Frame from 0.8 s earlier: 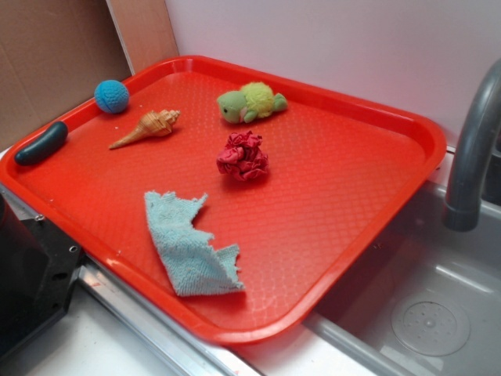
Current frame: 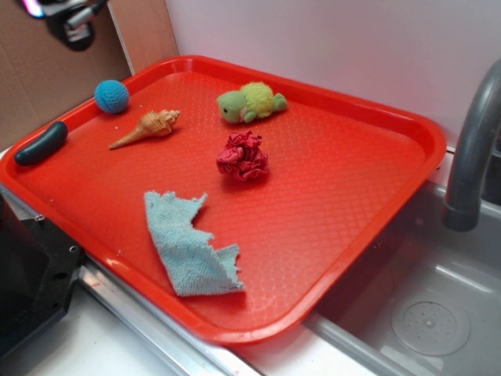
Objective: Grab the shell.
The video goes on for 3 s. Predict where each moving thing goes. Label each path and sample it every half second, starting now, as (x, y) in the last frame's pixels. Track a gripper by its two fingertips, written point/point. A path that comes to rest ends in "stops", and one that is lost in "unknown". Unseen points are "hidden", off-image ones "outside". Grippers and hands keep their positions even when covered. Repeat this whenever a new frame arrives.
tan spiral seashell: (150, 127) (150, 127) (150, 128) (139, 117) (120, 99) (98, 37) (85, 0)
robot's right gripper: (48, 19)/(82, 43) (141, 78)/(158, 104) (150, 117)/(163, 145) (162, 125)/(174, 153) (134, 92)/(145, 116) (100, 9)/(128, 24) outside

